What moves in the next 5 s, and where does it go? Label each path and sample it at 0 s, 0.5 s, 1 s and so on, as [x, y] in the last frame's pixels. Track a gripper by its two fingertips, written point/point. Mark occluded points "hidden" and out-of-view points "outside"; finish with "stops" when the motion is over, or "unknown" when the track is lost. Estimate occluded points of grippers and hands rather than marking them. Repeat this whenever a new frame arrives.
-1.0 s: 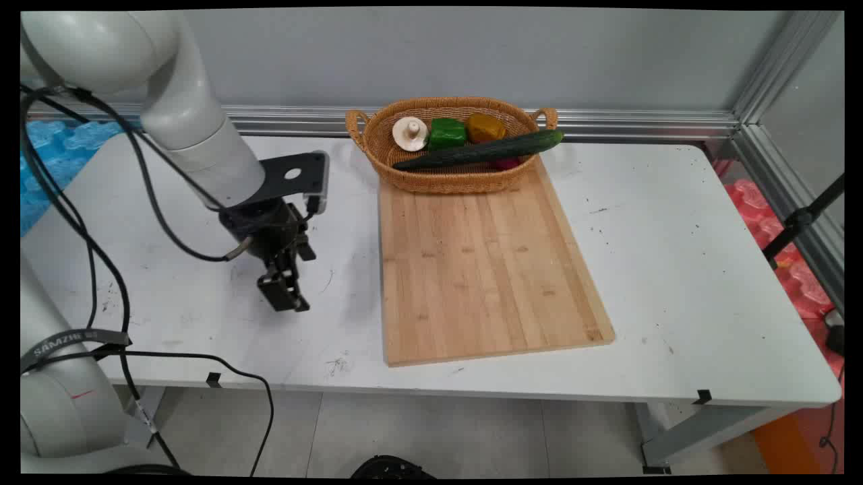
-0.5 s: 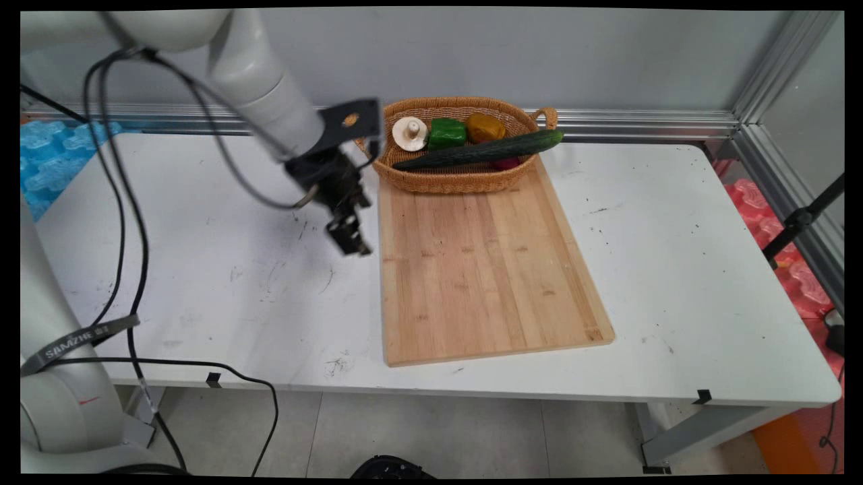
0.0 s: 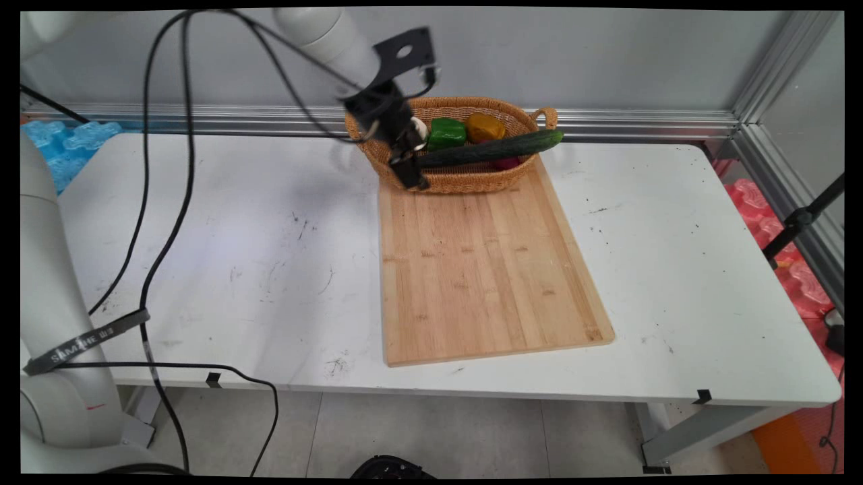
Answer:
long green cucumber: [483, 151] [483, 151] [483, 151] [483, 151] [485, 150] [496, 141] [515, 119] [538, 118] [539, 162] [521, 212] [506, 249]
black robot gripper: [422, 187]/[421, 148] [454, 154]/[452, 120] [464, 156]/[461, 124] [471, 161]/[467, 135] [478, 160]/[475, 144] [488, 151]/[485, 136] [506, 131]/[502, 116] [532, 132]/[527, 116] [534, 178]/[530, 158] [517, 227]/[513, 207] [502, 263]/[499, 243]

